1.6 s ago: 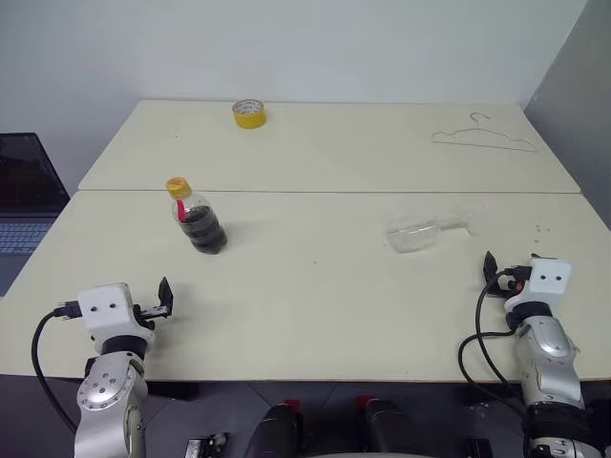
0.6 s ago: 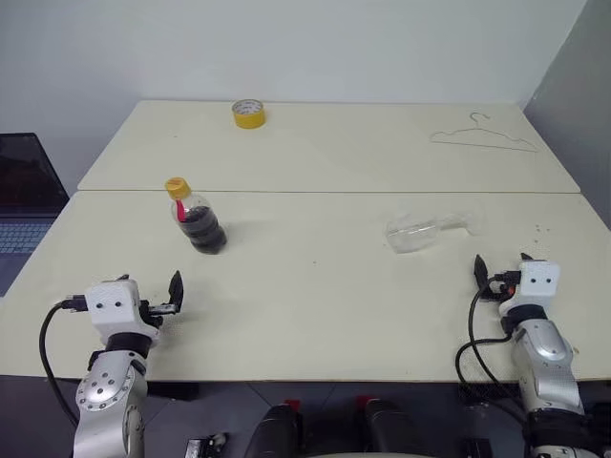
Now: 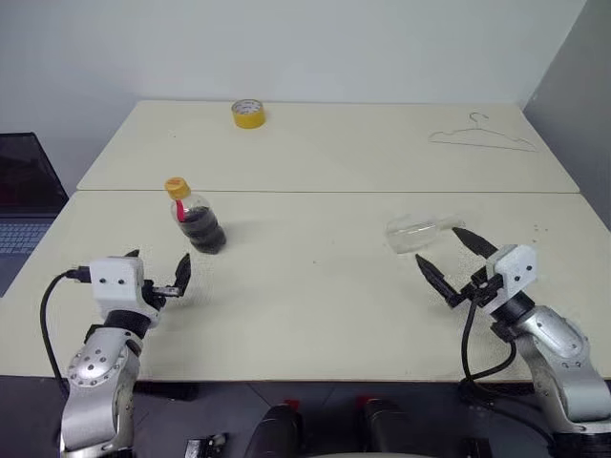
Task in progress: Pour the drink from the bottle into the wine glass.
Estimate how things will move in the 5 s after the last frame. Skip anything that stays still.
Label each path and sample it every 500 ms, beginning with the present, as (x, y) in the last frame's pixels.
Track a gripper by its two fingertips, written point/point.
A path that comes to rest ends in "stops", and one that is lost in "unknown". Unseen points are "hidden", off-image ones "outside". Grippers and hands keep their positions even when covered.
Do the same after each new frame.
plastic bottle of dark drink: (199, 220) (199, 220) (199, 220) (198, 219) (198, 214) (199, 214) (209, 215) (236, 217) (264, 219) (297, 230) (301, 230)
yellow bottle cap: (178, 187) (178, 187) (178, 187) (177, 185) (177, 181) (178, 181) (190, 182) (221, 183) (252, 184) (300, 201) (305, 200)
left gripper: (138, 249)/(188, 253) (150, 237)/(197, 246) (162, 226)/(206, 239) (172, 219)/(213, 233) (179, 214)/(219, 226) (183, 212)/(224, 223) (196, 214)/(235, 224) (221, 219)/(256, 230) (247, 223)/(278, 236) (285, 227)/(311, 239) (289, 227)/(315, 239)
right gripper: (415, 254)/(452, 227) (391, 258)/(421, 223) (368, 263)/(391, 219) (355, 259)/(376, 212) (352, 256)/(372, 208) (348, 257)/(368, 208) (344, 254)/(365, 204) (339, 244)/(362, 192) (334, 233)/(359, 180) (297, 215)/(327, 175) (288, 211)/(320, 176)

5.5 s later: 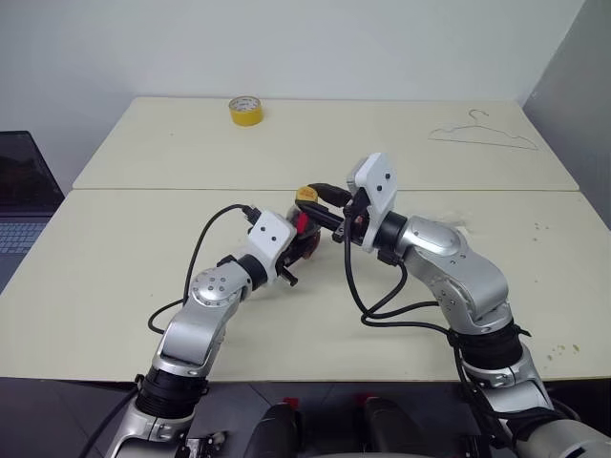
plastic bottle of dark drink: (303, 228) (303, 241) (303, 257) (284, 223) (287, 224) (286, 224) (291, 227) (291, 254) (293, 241) (297, 227) (297, 224)
yellow bottle cap: (306, 198) (310, 214) (315, 234) (291, 196) (298, 200) (298, 200) (303, 205) (304, 237) (298, 214) (305, 202) (305, 199)
left gripper: (291, 225)/(317, 238) (295, 236)/(316, 252) (301, 250)/(315, 270) (273, 219)/(297, 233) (272, 222)/(295, 236) (272, 222)/(295, 236) (278, 226)/(301, 240) (283, 247)/(299, 267) (281, 240)/(304, 253) (282, 227)/(306, 237) (281, 224)/(306, 234)
right gripper: (295, 201)/(307, 185) (302, 222)/(310, 200) (310, 248)/(312, 219) (294, 226)/(320, 185) (282, 214)/(315, 182) (286, 198)/(301, 186) (291, 206)/(303, 189) (299, 250)/(303, 219) (296, 236)/(313, 188) (278, 204)/(313, 168) (285, 202)/(321, 168)

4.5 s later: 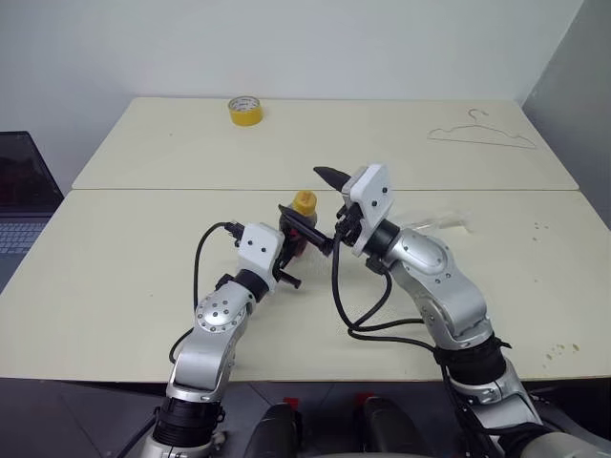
plastic bottle of dark drink: (297, 227) (297, 224) (297, 222) (295, 220) stops
yellow bottle cap: (305, 202) (305, 199) (305, 197) (303, 194) stops
right gripper: (278, 204)/(313, 168) (285, 202)/(321, 168) (292, 200)/(329, 169) (290, 199)/(327, 167) (287, 197)/(324, 165) (288, 197)/(324, 165) (300, 201)/(335, 171) (309, 196)/(345, 168) (283, 192)/(319, 158) (299, 194)/(335, 162) (308, 198)/(343, 168)

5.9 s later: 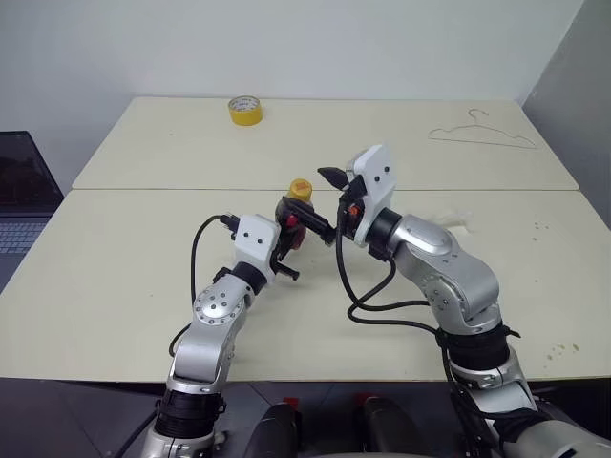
plastic bottle of dark drink: (293, 217) (293, 217) (315, 230) (318, 238) (306, 236) (305, 229) (308, 227) (307, 225) (243, 219) (225, 222) (225, 222)
yellow bottle cap: (300, 191) (301, 190) (320, 200) (319, 204) (313, 178) (365, 207) (421, 242) (465, 270) hidden hidden hidden
left gripper: (277, 218)/(302, 228) (278, 218)/(303, 228) (303, 232)/(323, 248) (308, 235)/(330, 251) (301, 239)/(324, 251) (297, 234)/(321, 246) (296, 233)/(321, 246) (293, 232)/(320, 244) (227, 221)/(258, 228) (207, 227)/(237, 234) (205, 232)/(246, 239)
right gripper: (282, 197)/(317, 170) (286, 190)/(302, 177) (306, 205)/(316, 185) (305, 209)/(314, 188) (299, 184)/(307, 166) (350, 210)/(365, 197) (404, 241)/(430, 234) (441, 271)/(480, 263) (344, 255)/(368, 214) (293, 257)/(313, 212) (294, 257)/(314, 212)

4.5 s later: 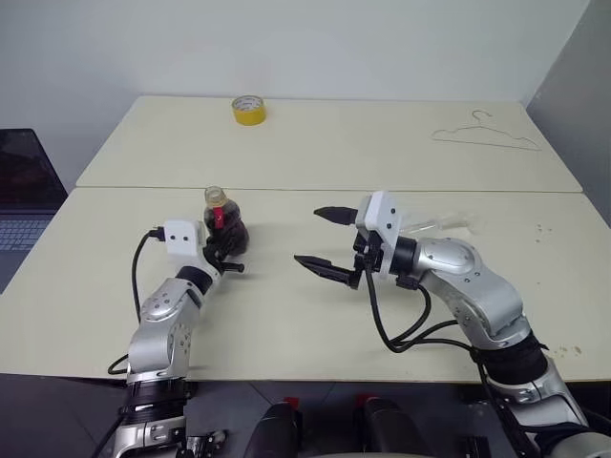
clear wine glass: (428, 230) (428, 230) (428, 230) (428, 230) (428, 230) (428, 230) (428, 230) (423, 225) (412, 202) (341, 222) (322, 237)
left gripper: (207, 227)/(237, 234) (205, 232)/(246, 239) (212, 250)/(252, 256) (270, 262)/(305, 285) (308, 242)/(339, 274) (345, 235)/(370, 274) (344, 233)/(370, 270) (336, 230)/(363, 266) (304, 240)/(333, 269) (273, 266)/(301, 295) (267, 262)/(296, 294)
right gripper: (293, 257)/(313, 212) (294, 257)/(314, 212) (305, 274)/(324, 230) (351, 271)/(374, 233) (397, 258)/(419, 223) (438, 240)/(458, 208) (440, 233)/(458, 198) (441, 217)/(444, 203) (427, 207)/(431, 195) (332, 245)/(344, 240) (311, 254)/(322, 251)

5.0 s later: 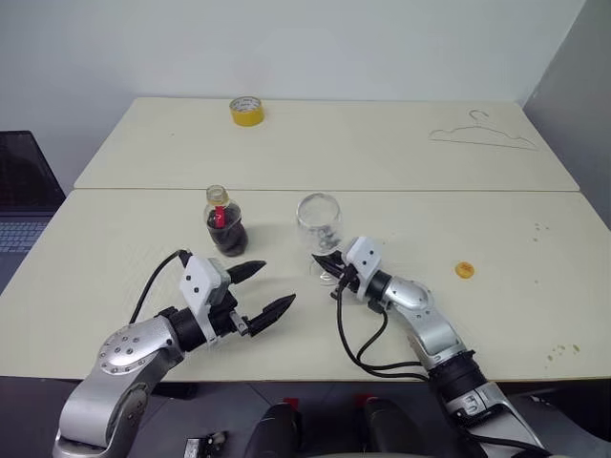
plastic bottle of dark drink: (225, 222) (225, 222) (225, 222) (225, 222) (225, 222) (227, 222) (229, 220) (237, 214) (262, 192) (286, 171) (297, 173)
left gripper: (267, 262)/(296, 294) (264, 252)/(294, 284) (259, 254)/(291, 284) (230, 246)/(266, 268) (195, 234)/(235, 248) (199, 228)/(237, 240) (208, 224)/(241, 234) (219, 216)/(248, 226) (246, 188)/(267, 206) (273, 159)/(286, 185) (288, 160)/(291, 187)
right gripper: (311, 254)/(322, 251) (306, 268)/(333, 252) (322, 282)/(347, 250) (337, 295)/(357, 252) (346, 303)/(363, 253) (345, 296)/(363, 242) (343, 286)/(362, 230) (342, 277)/(362, 221) (340, 268)/(363, 216) (338, 259)/(365, 210) (330, 257)/(358, 211)

